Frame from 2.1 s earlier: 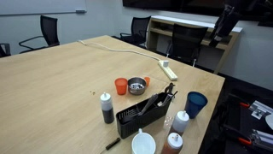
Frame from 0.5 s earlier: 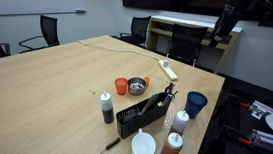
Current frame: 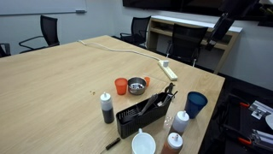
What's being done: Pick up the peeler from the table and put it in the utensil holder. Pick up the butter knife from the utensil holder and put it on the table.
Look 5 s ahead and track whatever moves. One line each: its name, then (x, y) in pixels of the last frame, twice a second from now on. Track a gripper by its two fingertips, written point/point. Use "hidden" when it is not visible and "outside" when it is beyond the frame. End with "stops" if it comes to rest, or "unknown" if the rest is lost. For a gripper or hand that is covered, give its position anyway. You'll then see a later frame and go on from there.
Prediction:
gripper: (208, 42)/(207, 49) (199, 59)/(192, 63) (199, 59)/(191, 63) (194, 63)/(185, 66) (185, 79)/(174, 78) (178, 82)/(166, 80) (175, 83)/(163, 78) (175, 87)/(163, 82) (175, 90)/(163, 85) (176, 90)/(163, 86) (179, 91)/(166, 90)

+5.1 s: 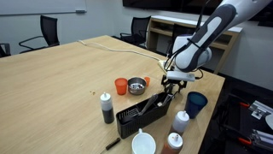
black peeler: (170, 91) (170, 91) (169, 90) (170, 89) (170, 86) (167, 76) (160, 66) (154, 58) (163, 67) (170, 63) (173, 62)
gripper: (178, 91)/(165, 90) (171, 90)/(165, 89) (169, 90)/(166, 89) (171, 91)/(168, 90) (171, 87)/(168, 86) (168, 75)/(165, 74) (160, 67)/(157, 65) (152, 63)/(149, 60) (160, 76)/(157, 72) (170, 71)/(167, 66) (170, 71)/(167, 66)

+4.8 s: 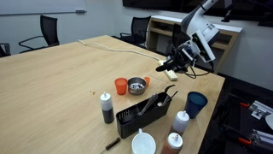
black peeler: (173, 62) (173, 62) (175, 61) (175, 65) (175, 70) (174, 75) (174, 78) (174, 80) (173, 82) (172, 84) (172, 86)
gripper: (170, 71)/(167, 66) (170, 71)/(167, 66) (170, 67)/(167, 62) (178, 74)/(175, 70) (176, 79)/(173, 74) (173, 84)/(170, 80) (175, 85)/(171, 81) (174, 89)/(170, 86) (173, 91)/(169, 88) (173, 92)/(168, 89) (172, 93)/(163, 84)

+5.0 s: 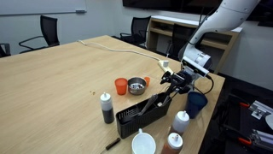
black peeler: (172, 86) (172, 86) (170, 85) (168, 85) (166, 85) (163, 85) (163, 85) (159, 86) (155, 88) stops
gripper: (172, 93)/(163, 84) (174, 92)/(160, 80) (174, 89)/(160, 76) (173, 83)/(159, 70) (173, 83)/(159, 70) (174, 84)/(160, 71) (176, 78)/(160, 64) (172, 85)/(156, 72) (171, 88)/(155, 76) stops

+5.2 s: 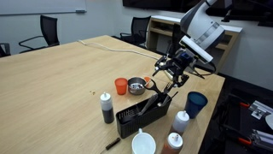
silver butter knife: (154, 99) (154, 99) (154, 99) (153, 98) (152, 95) (155, 90) (158, 85) (160, 78) (158, 62) (158, 47) (157, 56)
gripper: (169, 90)/(155, 77) (168, 92)/(158, 83) (163, 90)/(162, 89) (163, 90)/(163, 89) (163, 87)/(162, 86) (171, 82)/(170, 82) (171, 73)/(171, 72) (174, 65)/(174, 64) (173, 47)/(172, 47) (171, 41)/(171, 41) (166, 50)/(166, 50)

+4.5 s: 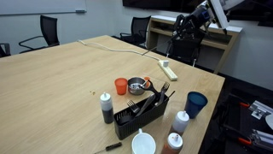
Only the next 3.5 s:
silver butter knife: (158, 46) (157, 56) (157, 65) (156, 72) (156, 74) (156, 76) (154, 79) (153, 82)
gripper: (172, 41)/(171, 41) (166, 49)/(166, 48) (163, 64)/(163, 64) (162, 77)/(162, 77) (162, 80)/(160, 77) (164, 81)/(160, 76) (164, 81)/(160, 76) (172, 83)/(163, 77)

